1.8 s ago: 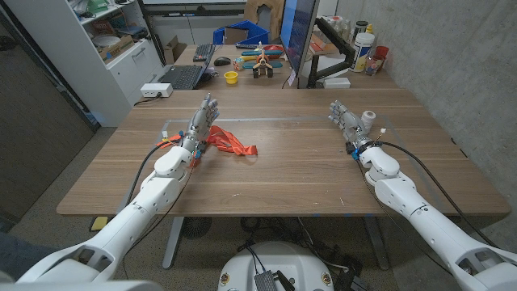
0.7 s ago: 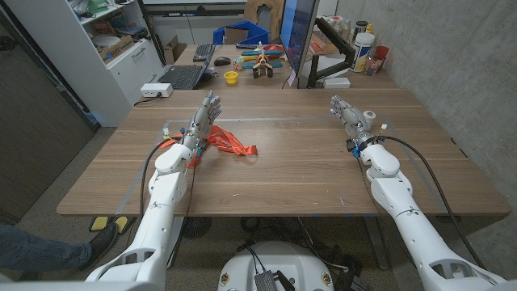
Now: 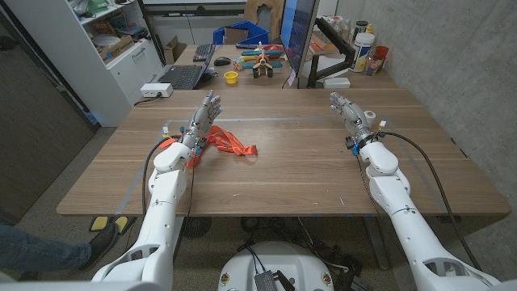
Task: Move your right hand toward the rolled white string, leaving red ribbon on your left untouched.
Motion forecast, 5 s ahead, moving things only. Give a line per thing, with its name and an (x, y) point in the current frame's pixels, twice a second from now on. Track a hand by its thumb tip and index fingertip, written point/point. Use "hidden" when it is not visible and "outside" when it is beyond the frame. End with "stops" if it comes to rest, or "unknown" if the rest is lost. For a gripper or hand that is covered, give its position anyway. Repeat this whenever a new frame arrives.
right robot hand: (334, 93)/(331, 94) (335, 91)/(333, 91) (336, 89)/(335, 89) (337, 88)/(337, 88) (338, 87)/(338, 86) (338, 86)/(339, 84) (339, 85)/(341, 82) (340, 84)/(343, 81) (342, 83)/(345, 80) (344, 82)/(348, 79) (346, 81)/(351, 78)

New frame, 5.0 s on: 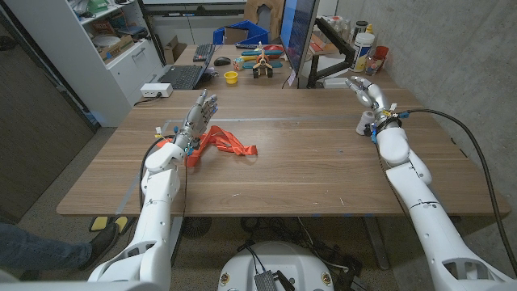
right robot hand: (347, 81)/(351, 78) (348, 80)/(355, 76) (350, 79)/(358, 75) (352, 79)/(360, 73) (353, 79)/(363, 72) (352, 82)/(362, 74) (351, 85)/(360, 76) (350, 88)/(359, 78) (348, 91)/(358, 82) (348, 95)/(358, 86) (347, 98)/(357, 89)

